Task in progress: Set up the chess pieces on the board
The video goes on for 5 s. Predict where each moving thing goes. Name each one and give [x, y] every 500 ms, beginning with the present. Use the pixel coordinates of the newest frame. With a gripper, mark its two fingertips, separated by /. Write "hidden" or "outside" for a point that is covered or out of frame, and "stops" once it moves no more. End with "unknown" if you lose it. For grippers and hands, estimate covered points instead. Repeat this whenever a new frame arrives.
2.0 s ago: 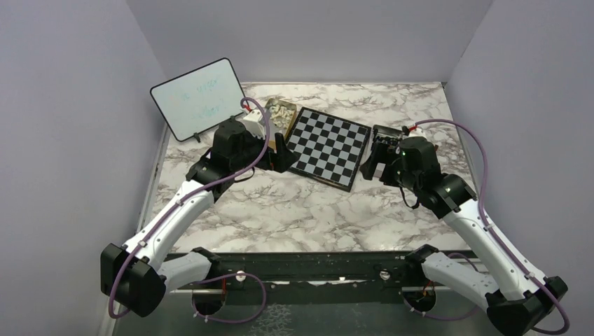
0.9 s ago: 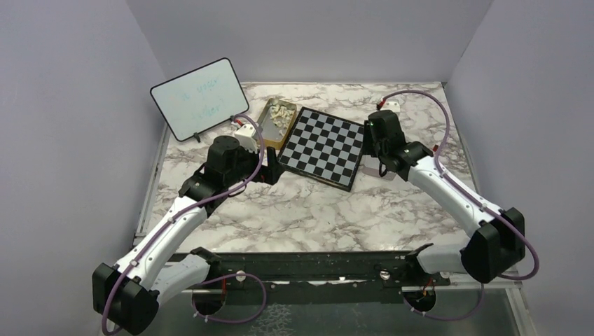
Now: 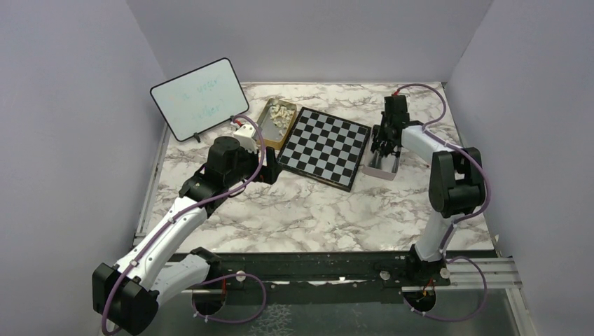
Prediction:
robot's left gripper: [258, 160]/[282, 167] [258, 160]/[282, 167] [258, 160]/[282, 167] [258, 160]/[282, 167] [258, 160]/[282, 167] [258, 160]/[282, 167] [258, 160]/[282, 167] [257, 159]/[281, 167] [245, 157]/[272, 162] [240, 156]/[268, 160] [238, 155]/[266, 159]
robot's right gripper: [383, 135]/[387, 136] [379, 135]/[383, 135] [378, 135]/[383, 136] [379, 134]/[382, 135] [378, 137]/[382, 138] [380, 137]/[383, 137] [383, 132]/[385, 133] [375, 129]/[377, 129] [330, 148]/[332, 148] [325, 158]/[327, 157] [323, 164]/[325, 163]

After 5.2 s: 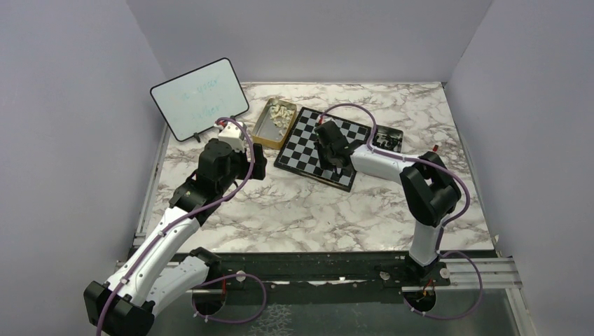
robot's right gripper: [322, 163]/[324, 163] [319, 163]/[323, 162] [317, 162]/[325, 160] [322, 144]/[331, 142] [372, 134]/[380, 134] [387, 135]/[393, 136] stops

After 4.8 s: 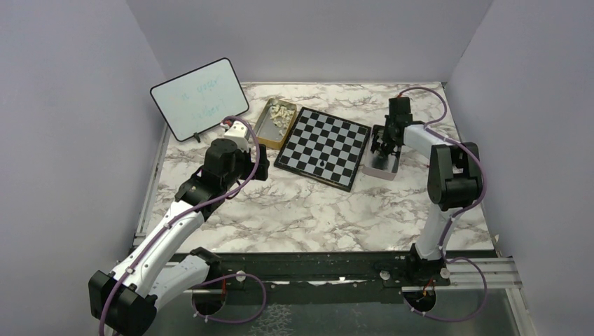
robot's right gripper: [389, 140]/[391, 140] [392, 135]/[394, 135] [379, 135]/[381, 135] [339, 155]/[341, 154] [330, 163]/[332, 163] stops

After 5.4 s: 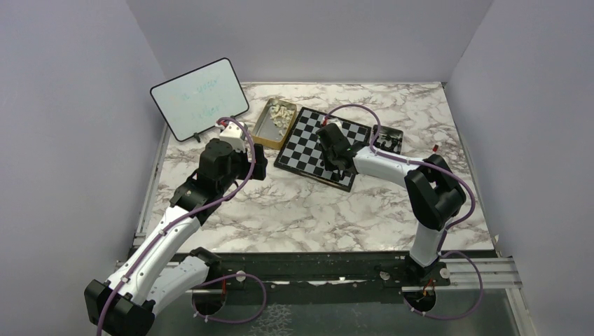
robot's right gripper: [328, 164]/[332, 163] [327, 160]/[334, 159] [353, 136]/[360, 136] [385, 132]/[391, 132] [390, 136]/[397, 136] [389, 138]/[397, 139] [389, 140]/[397, 141] [392, 141]/[396, 141] [392, 135]/[394, 135] [386, 134]/[389, 134] [351, 158]/[353, 158]

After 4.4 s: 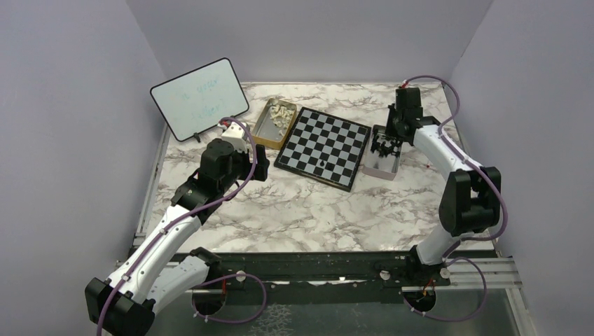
robot's right gripper: [389, 131]/[391, 131] [357, 152]/[359, 152] [344, 173]/[346, 172] [344, 176]/[347, 176] [344, 177]/[347, 177] [344, 177]/[347, 177] [342, 178]/[348, 177] [338, 170]/[348, 168] [359, 148]/[367, 148] [386, 140]/[393, 141] [383, 135]/[390, 135]

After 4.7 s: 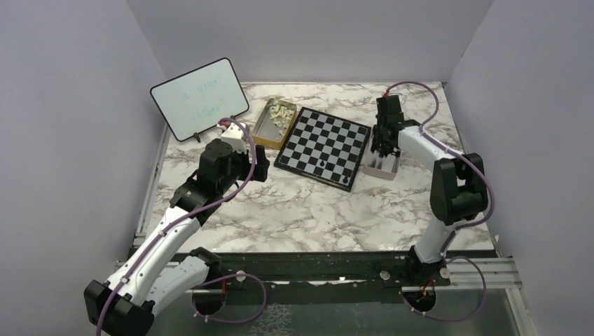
robot's right gripper: [384, 138]/[391, 138] [386, 135]/[393, 134] [392, 136]/[399, 135] [395, 135]/[401, 134] [394, 138]/[401, 136] [396, 140]/[402, 137] [397, 140]/[401, 137] [398, 139]/[400, 138] [398, 138]/[399, 137] [398, 131]/[399, 131] [380, 129]/[381, 129]

